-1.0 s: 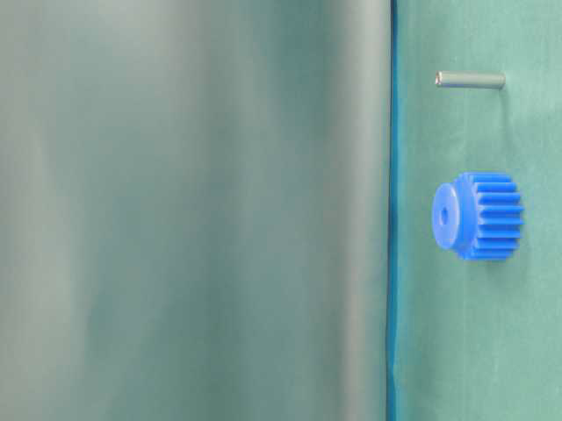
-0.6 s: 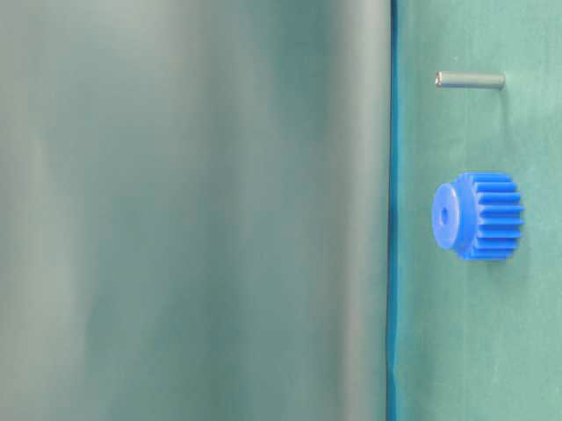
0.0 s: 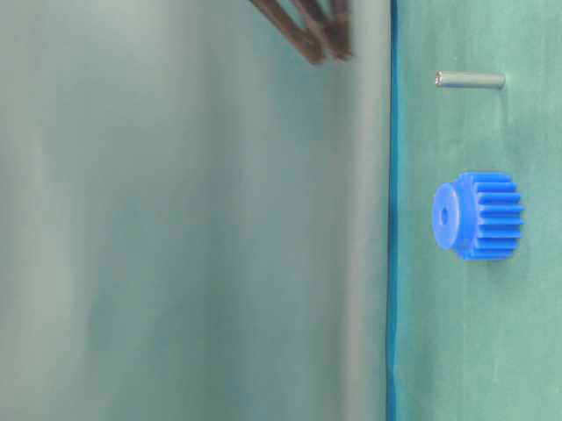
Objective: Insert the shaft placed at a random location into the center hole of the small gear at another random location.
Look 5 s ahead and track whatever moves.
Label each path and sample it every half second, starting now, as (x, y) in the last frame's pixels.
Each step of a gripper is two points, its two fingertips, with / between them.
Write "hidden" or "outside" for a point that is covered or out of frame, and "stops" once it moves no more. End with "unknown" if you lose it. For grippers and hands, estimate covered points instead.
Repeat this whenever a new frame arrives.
silver metal shaft: (471, 80) (471, 80) (467, 79) (453, 78) (389, 86) (382, 137) (389, 179) (398, 215) (419, 217) (422, 217) (455, 214)
black and white gripper: (343, 58)/(318, 61) (448, 88)/(418, 86) (444, 88)/(434, 87) (429, 87)/(421, 86) (362, 95)/(356, 93) (357, 148)/(352, 145) (363, 191)/(359, 188) (371, 229)/(368, 225) (393, 231)/(389, 226) (395, 232)/(392, 227) (428, 227)/(424, 222)

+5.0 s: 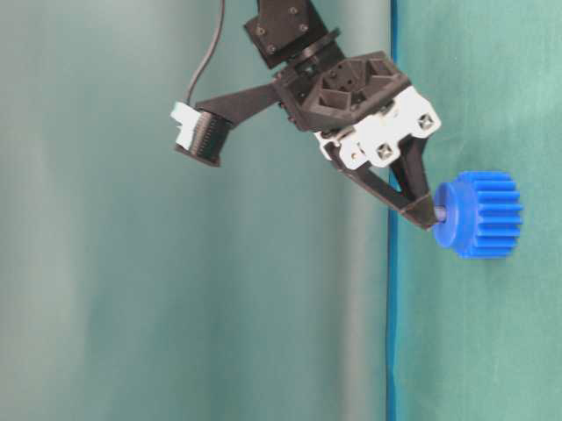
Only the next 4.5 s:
black and white gripper: (429, 227)/(426, 222) (435, 227)/(432, 221) (443, 230)/(427, 216) (387, 234)/(373, 219) (319, 232)/(312, 219) (307, 148)/(295, 142) (291, 61)/(276, 65) (281, 31)/(266, 40) stops

